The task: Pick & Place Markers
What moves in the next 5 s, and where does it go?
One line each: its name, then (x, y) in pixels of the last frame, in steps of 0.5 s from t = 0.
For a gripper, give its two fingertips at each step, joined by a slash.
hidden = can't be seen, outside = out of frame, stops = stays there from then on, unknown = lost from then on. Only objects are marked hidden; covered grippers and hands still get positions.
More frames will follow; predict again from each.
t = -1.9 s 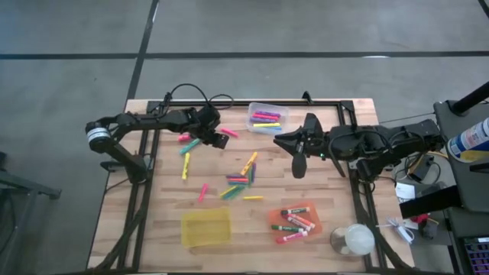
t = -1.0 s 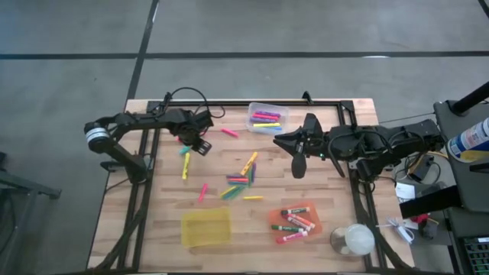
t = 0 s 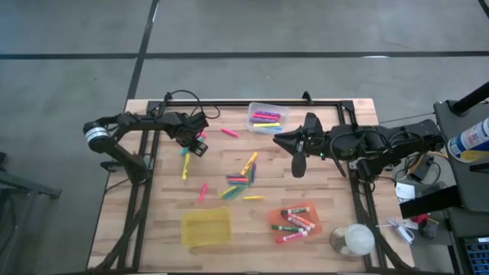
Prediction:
teal highlighter: (192, 146) (205, 134) (219, 121) (235, 110) (256, 105) (264, 117) (266, 121) stops
robot's left gripper: (189, 145)/(194, 148) (193, 145)/(195, 146) (211, 130)/(213, 131) (233, 110)/(235, 112) (256, 106)/(258, 107) (263, 109)/(267, 113) (247, 106)/(251, 111) (221, 115)/(225, 121) (198, 133)/(202, 138) (191, 133)/(195, 139) (191, 133)/(194, 139)

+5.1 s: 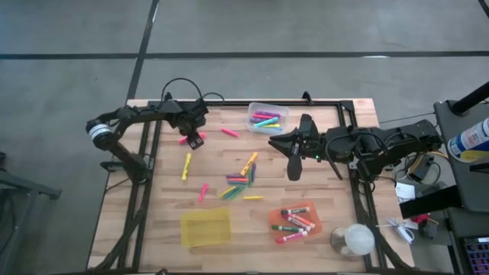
pink highlighter: (192, 137) (192, 137) (192, 138) (201, 134) (217, 127) (238, 119) (258, 112) (267, 117) stops
robot's left gripper: (190, 133)/(193, 139) (190, 136)/(194, 141) (191, 138)/(193, 141) (199, 138)/(200, 139) (219, 122)/(221, 124) (246, 109)/(247, 111) (261, 107)/(263, 109) (260, 109)/(264, 113) (243, 124)/(247, 128) (246, 140)/(250, 144) (244, 155)/(248, 159)

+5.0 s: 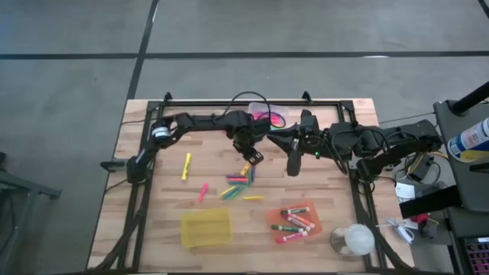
orange highlighter: (249, 163) (249, 163) (248, 163) (246, 161) (247, 158) (253, 143) (259, 127) (262, 117) (264, 111) stops
robot's left gripper: (244, 155)/(248, 159) (248, 156)/(253, 161) (246, 160)/(250, 165) (244, 161)/(247, 165) (248, 158)/(249, 160) (254, 146)/(255, 148) (260, 122)/(261, 124) (263, 111)/(264, 114) (265, 108)/(267, 113) (257, 111)/(260, 115) (241, 116)/(246, 120)

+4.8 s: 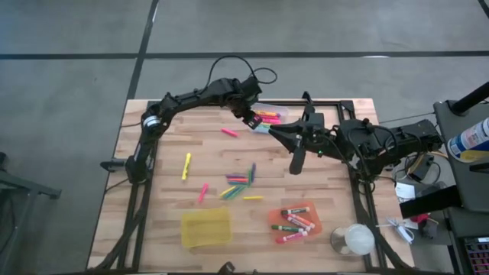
yellow highlighter: (186, 166) (186, 166) (186, 166) (186, 166) (186, 166) (186, 166) (186, 166) (186, 166) (196, 159) (208, 149) (228, 135)
robot's left gripper: (246, 116)/(250, 120) (228, 119)/(233, 123) (201, 136)/(207, 138) (193, 147)/(199, 149) (186, 158)/(192, 159) (185, 162)/(191, 163) (184, 163)/(190, 164) (183, 165)/(189, 166) (187, 164)/(189, 165) (202, 154)/(203, 155) (228, 134)/(229, 136)
robot's right gripper: (269, 130)/(270, 127) (269, 133)/(270, 130) (269, 134)/(270, 131) (268, 134)/(269, 131) (268, 134)/(269, 132) (268, 134)/(269, 131) (268, 134)/(269, 131) (268, 134)/(269, 131) (269, 131)/(270, 128) (269, 126)/(270, 124) (270, 120)/(271, 118)

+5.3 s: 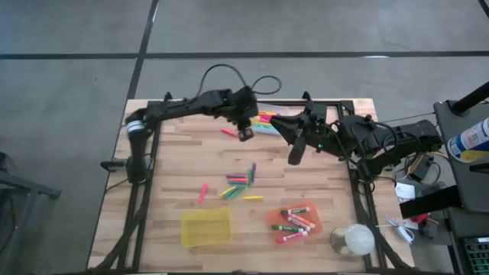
yellow highlighter: (247, 123) (259, 109) (264, 115) (268, 121) (272, 126) stops
robot's left gripper: (248, 121)/(249, 124) (261, 105)/(262, 108) (266, 103)/(268, 107) (262, 104)/(265, 109) (252, 106)/(256, 111) (229, 113)/(233, 116) (215, 130)/(218, 133) (204, 135)/(206, 138) (196, 142)/(196, 146) (193, 147)/(192, 151) (193, 147)/(192, 151)
robot's right gripper: (270, 120)/(271, 118) (273, 123)/(274, 121) (273, 123)/(274, 120) (273, 123)/(274, 120) (274, 133)/(275, 130) (274, 135)/(276, 132) (267, 136)/(268, 135) (258, 154)/(259, 153) (251, 168)/(258, 167) (249, 165)/(254, 164) (254, 168)/(259, 167)

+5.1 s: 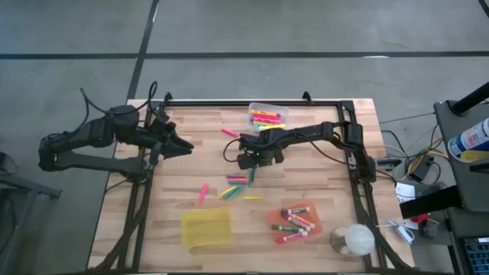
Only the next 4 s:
robot's right gripper: (253, 168)/(258, 167) (254, 169)/(258, 168) (255, 169)/(256, 169) (248, 165)/(248, 165) (252, 174)/(258, 172) (255, 175)/(259, 173) (256, 175)/(259, 173) (256, 173)/(256, 173) (239, 175)/(240, 174)

